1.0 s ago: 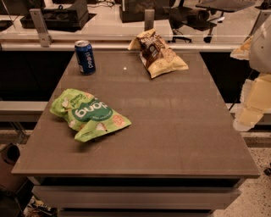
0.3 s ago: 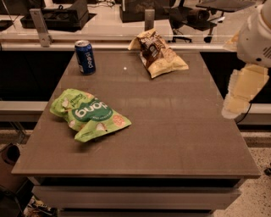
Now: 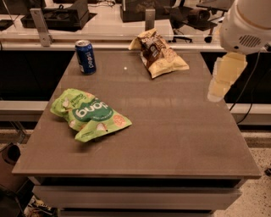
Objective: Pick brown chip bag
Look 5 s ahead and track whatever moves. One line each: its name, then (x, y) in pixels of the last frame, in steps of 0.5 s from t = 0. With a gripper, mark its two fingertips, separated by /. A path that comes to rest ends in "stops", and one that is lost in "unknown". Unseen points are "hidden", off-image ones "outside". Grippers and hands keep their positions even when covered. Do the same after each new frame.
robot gripper: (214, 99)/(213, 39) (198, 82)/(202, 32) (185, 71)/(193, 29) (177, 67)/(186, 30) (168, 63)/(179, 30) (161, 60)/(173, 31) (155, 61)/(166, 33) (143, 66)/(154, 39) (138, 70)/(149, 42) (137, 73)/(146, 47) (138, 70)/(145, 53)

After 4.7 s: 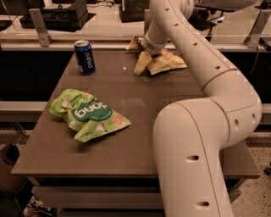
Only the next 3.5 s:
brown chip bag: (156, 55) (153, 54) (152, 53) (152, 52) (152, 50) (157, 42) (162, 35) (167, 28)
robot gripper: (137, 73)/(146, 49) (139, 68)/(145, 55) (141, 65)/(145, 56) (142, 63)/(146, 55) (144, 60)/(147, 54) (148, 51)/(151, 46) (153, 44)/(156, 38) (158, 37)/(161, 31)

